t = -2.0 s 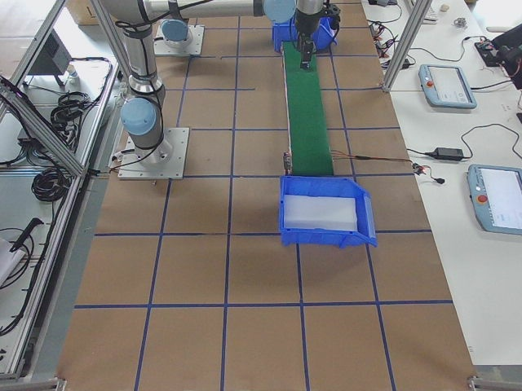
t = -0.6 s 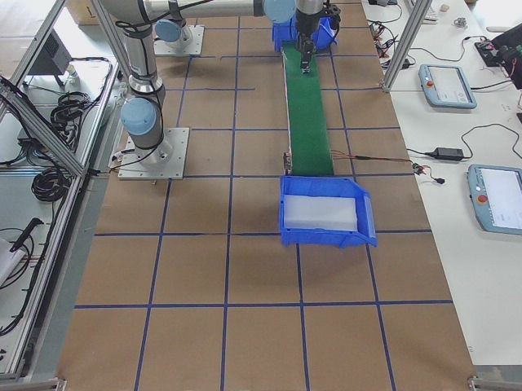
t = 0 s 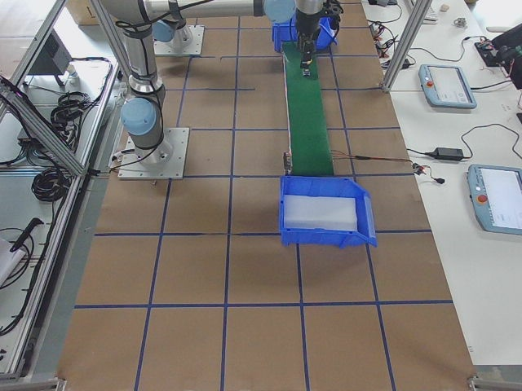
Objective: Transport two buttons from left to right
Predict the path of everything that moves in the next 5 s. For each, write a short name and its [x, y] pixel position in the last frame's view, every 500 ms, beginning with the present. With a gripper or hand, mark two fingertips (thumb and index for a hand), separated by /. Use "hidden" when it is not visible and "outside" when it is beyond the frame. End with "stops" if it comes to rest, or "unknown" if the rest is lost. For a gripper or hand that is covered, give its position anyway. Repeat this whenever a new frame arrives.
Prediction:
yellow push button: [307, 68] [307, 69] [307, 71] [308, 72] [308, 74] [308, 75] [308, 77] [308, 79] hidden hidden hidden
black robot gripper: [303, 68]/[305, 57] [303, 68]/[305, 57] [303, 68]/[305, 57] [303, 68]/[305, 57] [303, 68]/[305, 57] [303, 68]/[305, 57] [303, 67]/[304, 56] [301, 66]/[304, 55] [309, 80]/[305, 68] [318, 96]/[307, 83] [327, 112]/[309, 98]

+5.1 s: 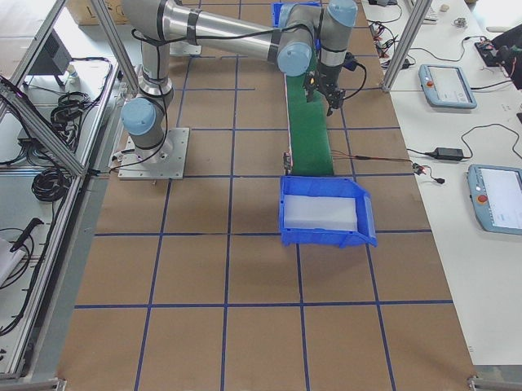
black robot gripper: [329, 115]/[309, 101] [328, 123]/[307, 113] [328, 132]/[304, 125] [327, 140]/[302, 136] [329, 137]/[304, 135] [330, 133]/[306, 133] [329, 132]/[305, 133] [328, 132]/[304, 133] stops

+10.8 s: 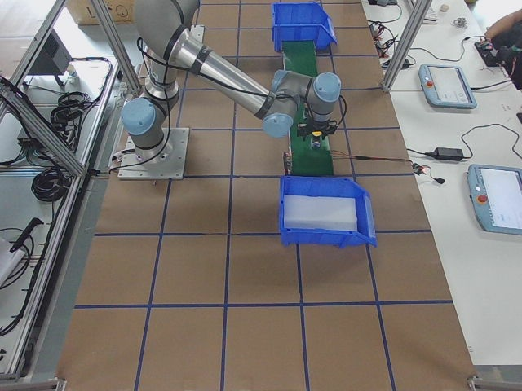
yellow push button: [316, 139] [322, 138] [328, 137] [328, 163] [328, 188] [329, 213] [326, 220] stops
red push button: hidden hidden [309, 113] [309, 116] [310, 118] [310, 121] [310, 124] [311, 126] [312, 129] [312, 131] [312, 133]
black robot gripper: [323, 138]/[305, 140] [328, 138]/[314, 139] [334, 138]/[322, 139] [334, 164]/[322, 164] [334, 189]/[323, 190] [334, 215]/[323, 216] [331, 221]/[319, 222] [332, 221]/[315, 222] [341, 201]/[314, 203] [337, 183]/[311, 184] [333, 165]/[308, 165]
person's hand: [489, 39]/[485, 38] [489, 39]/[485, 38] [489, 39]/[485, 38] [489, 39]/[485, 38] [489, 39]/[485, 38] [489, 39]/[485, 38] [499, 41]/[497, 43] [509, 43]/[510, 48] [515, 41]/[517, 46] stops

